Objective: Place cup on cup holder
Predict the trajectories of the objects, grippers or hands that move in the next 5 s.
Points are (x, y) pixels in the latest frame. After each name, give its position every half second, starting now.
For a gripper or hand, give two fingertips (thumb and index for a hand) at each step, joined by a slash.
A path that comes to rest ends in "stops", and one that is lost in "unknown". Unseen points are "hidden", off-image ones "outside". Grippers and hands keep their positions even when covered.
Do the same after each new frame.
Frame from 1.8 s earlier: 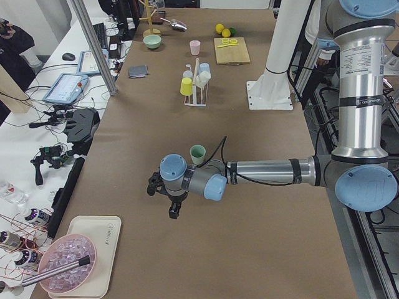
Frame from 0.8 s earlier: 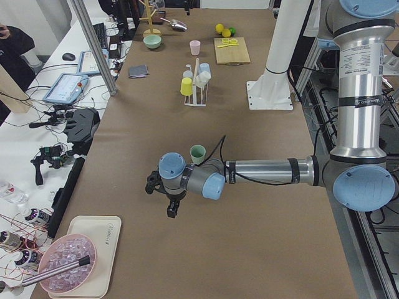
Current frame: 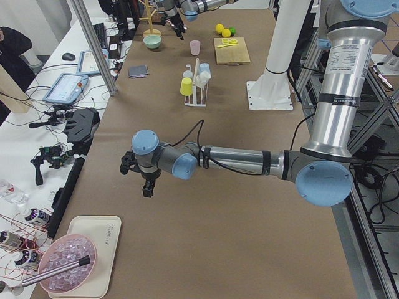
robot's left gripper: (151, 194)/(157, 175) (136, 178)/(139, 160) (142, 172)/(143, 157) (160, 166)/(160, 152) (172, 159)/(171, 146) (180, 159)/(179, 146) (184, 161)/(183, 148) (188, 163)/(188, 150) (193, 164)/(194, 151) (197, 164)/(198, 150) (200, 162)/(201, 149)
robot's right gripper: (182, 40)/(184, 34) (181, 48)/(182, 41) (183, 48)/(183, 42) (185, 48)/(185, 42) (186, 49)/(187, 43) (188, 51)/(189, 44) (190, 52)/(191, 45) (192, 52)/(192, 46) (194, 52)/(194, 46) stops

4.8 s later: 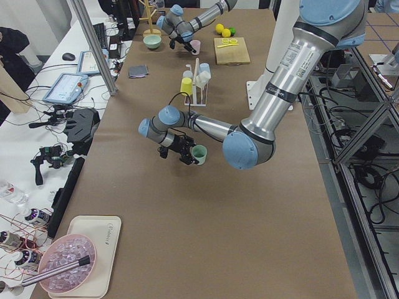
green cup: (199, 154) (199, 154) (198, 153) (179, 145) (160, 136) (142, 122) (124, 109) (143, 89) (167, 75) (186, 70) (205, 64)
pink cup: (195, 47) (191, 44) (187, 40) (181, 36) (178, 31) (179, 20) (181, 10) (180, 9) (181, 13) (181, 22) (182, 31)
robot's left gripper: (198, 163)/(199, 149) (202, 162)/(202, 151) (199, 162)/(199, 151) (179, 154)/(180, 143) (156, 147)/(158, 136) (135, 142)/(138, 130) (120, 117)/(126, 104) (140, 96)/(149, 85) (166, 74)/(174, 65) (194, 70)/(202, 62) (200, 68)/(207, 60)
robot's right gripper: (195, 53)/(195, 47) (194, 51)/(194, 47) (187, 45)/(187, 42) (180, 42)/(178, 42) (178, 33)/(173, 36) (182, 16)/(175, 23) (185, 8)/(176, 14) (185, 4)/(176, 9) (184, 9)/(174, 14) (184, 16)/(174, 20) (186, 28)/(176, 31)

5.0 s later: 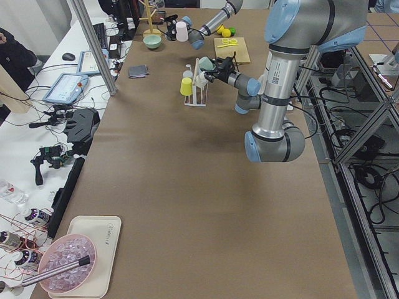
green cup: (206, 64) (203, 67) (200, 69) (200, 74) (201, 80) (203, 86) stops
pink cup: (182, 31) (181, 39) (181, 46) (182, 52) (184, 55) (187, 59) (187, 59) (188, 70) stops
robot's left gripper: (200, 68)/(207, 60) (197, 72)/(203, 64) (194, 74)/(200, 66) (193, 75)/(199, 67) (192, 77)/(201, 67) (178, 80)/(187, 69) (144, 106)/(151, 96) (130, 133)/(136, 122) (132, 159)/(138, 145) (137, 195)/(145, 179) (157, 241)/(167, 220)
robot's right gripper: (186, 28)/(176, 31) (186, 39)/(176, 40) (185, 47)/(175, 48) (187, 51)/(176, 52) (191, 56)/(180, 58) (192, 58)/(182, 60) (192, 58)/(182, 60) (193, 58)/(180, 60) (187, 51)/(173, 54) (173, 35)/(163, 45) (156, 29)/(159, 41)

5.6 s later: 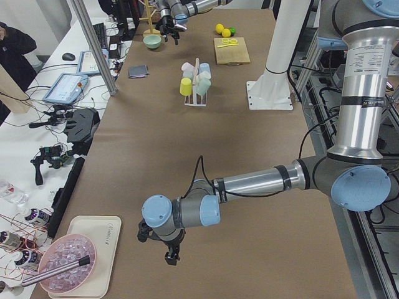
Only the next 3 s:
person's hand: (2, 32)/(0, 29) (4, 30)/(0, 26) (6, 28)/(0, 24) (7, 28)/(1, 24) (9, 27)/(1, 23) (12, 29)/(6, 22) (15, 31)/(12, 21)
robot's left gripper: (178, 258)/(183, 234) (180, 251)/(183, 227) (181, 243)/(182, 219) (181, 239)/(182, 216) stops
robot's right gripper: (167, 43)/(177, 45) (184, 35)/(190, 32) (200, 28)/(201, 24) (205, 25)/(203, 22) (199, 20)/(199, 15) (197, 15)/(199, 9) (196, 14)/(198, 9)

